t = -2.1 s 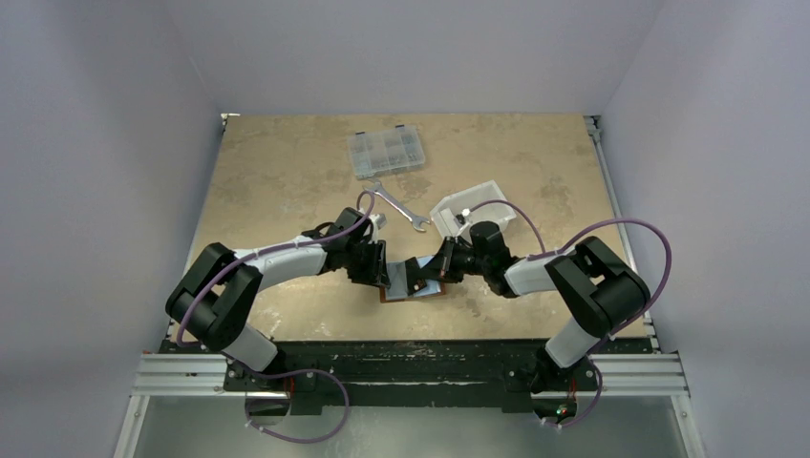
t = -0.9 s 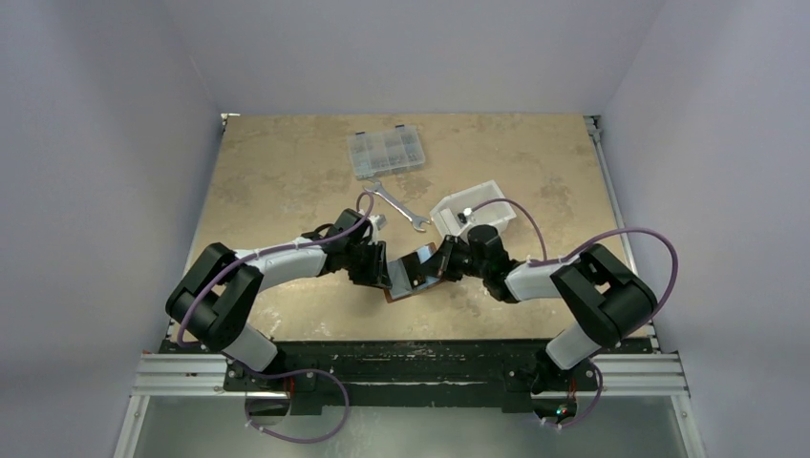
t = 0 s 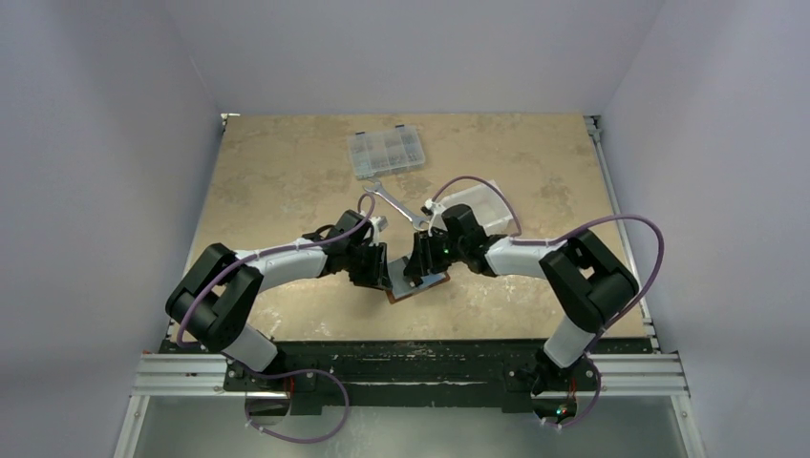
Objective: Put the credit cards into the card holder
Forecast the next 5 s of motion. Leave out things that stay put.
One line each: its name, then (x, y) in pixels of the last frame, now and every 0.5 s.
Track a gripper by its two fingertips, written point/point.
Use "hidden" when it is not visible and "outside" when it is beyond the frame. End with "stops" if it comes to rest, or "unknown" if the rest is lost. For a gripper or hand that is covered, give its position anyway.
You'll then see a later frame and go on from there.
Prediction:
black credit card: (415, 272) (411, 277) (408, 282) (405, 286) (401, 288) (399, 290) hidden hidden hidden hidden hidden
brown leather card holder: (415, 276) (415, 280) (415, 282) (415, 284) (413, 284) (410, 285) (400, 285) (393, 284) (393, 284) (394, 284) (402, 287)
robot's left gripper: (383, 286)/(391, 287) (382, 288)/(390, 288) (383, 292)/(390, 292) (379, 291)/(387, 291) (369, 286)/(389, 284) (382, 285)/(401, 278) (412, 271)/(429, 264) (389, 268)/(412, 261) (352, 279)/(378, 269) (370, 281)/(391, 273) (396, 278)/(414, 273)
robot's right gripper: (404, 272)/(413, 270) (402, 277)/(411, 275) (396, 281)/(410, 277) (396, 288)/(411, 281) (412, 273)/(430, 265) (438, 280)/(445, 278) (415, 292)/(424, 290) (421, 289)/(439, 287) (419, 274)/(431, 272) (418, 277)/(431, 274) (426, 283)/(430, 282)

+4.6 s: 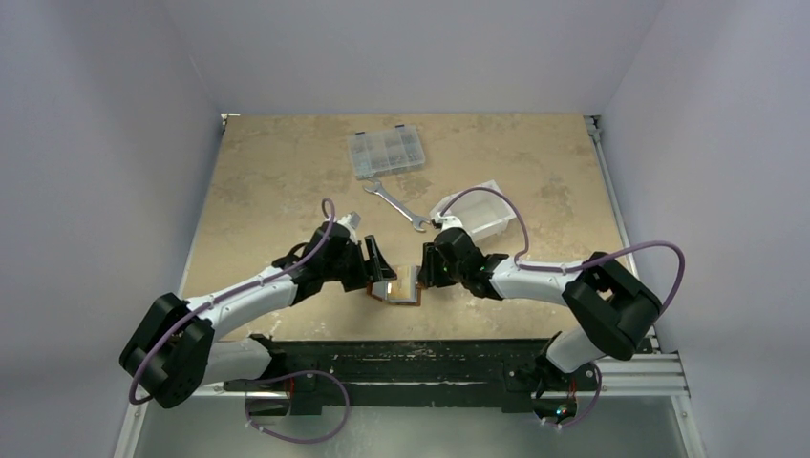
brown leather card holder: (395, 285) (403, 287) stops
robot's left gripper: (375, 281)/(395, 275) (399, 278)/(417, 273) (404, 287)/(418, 283) (401, 289)/(413, 285) stops
robot's right gripper: (420, 276)/(431, 275) (424, 285)/(430, 284) (430, 283)/(438, 283) (423, 290)/(429, 289) (418, 289)/(423, 287) (419, 303)/(421, 302) (416, 306)/(419, 303) (413, 307)/(418, 305) (429, 306)/(443, 306) (419, 304)/(436, 309) (415, 300)/(430, 302)

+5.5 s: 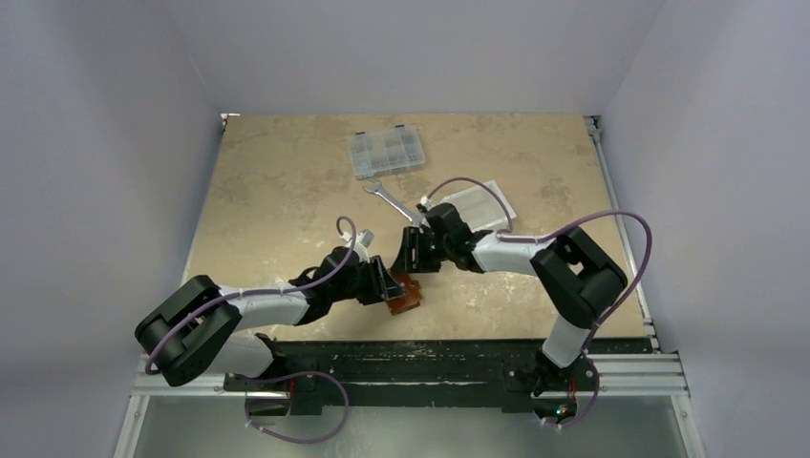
robot's left gripper: (396, 294)/(404, 293) (375, 285)/(384, 282) (392, 279)/(398, 278) stops
robot's right gripper: (393, 269)/(408, 270) (420, 258)/(438, 253) (420, 274)/(434, 269) (402, 284)/(419, 279) (405, 289)/(418, 286) (413, 286)/(414, 286) (412, 284)/(412, 284) (406, 285)/(406, 285) (404, 285)/(404, 285) (402, 287)/(402, 287) (398, 289)/(398, 289)

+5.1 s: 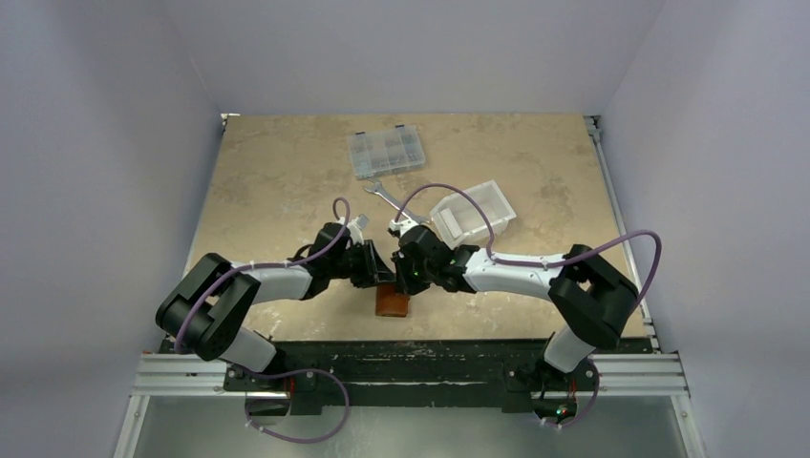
robot's left gripper: (393, 280)/(397, 279) (393, 280)/(396, 279) (392, 281)/(396, 279) (389, 282)/(395, 279) (364, 285)/(380, 279) (362, 310)/(369, 307) stops

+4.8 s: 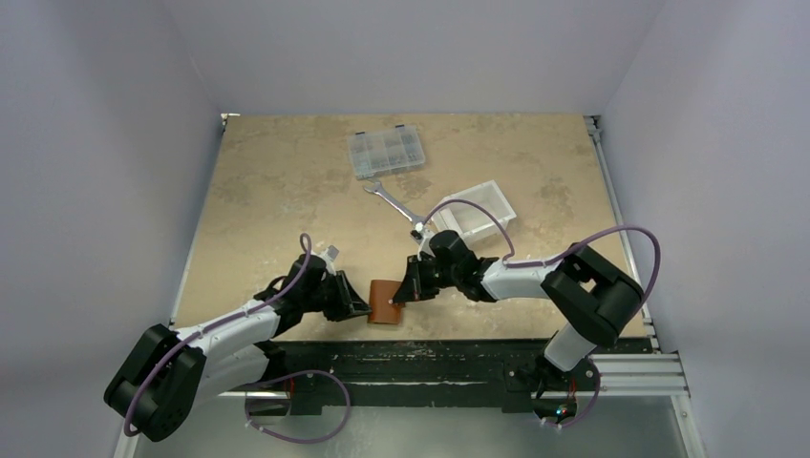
robot's right gripper: (395, 300)/(395, 300) (395, 299)/(395, 299) (397, 295)/(397, 295) (394, 293)/(394, 293) (391, 294)/(391, 294) (388, 296)/(388, 296) (387, 298)/(387, 298) (387, 301)/(387, 301) (385, 303)/(385, 303) (379, 308)/(379, 308) (371, 313)/(371, 313)

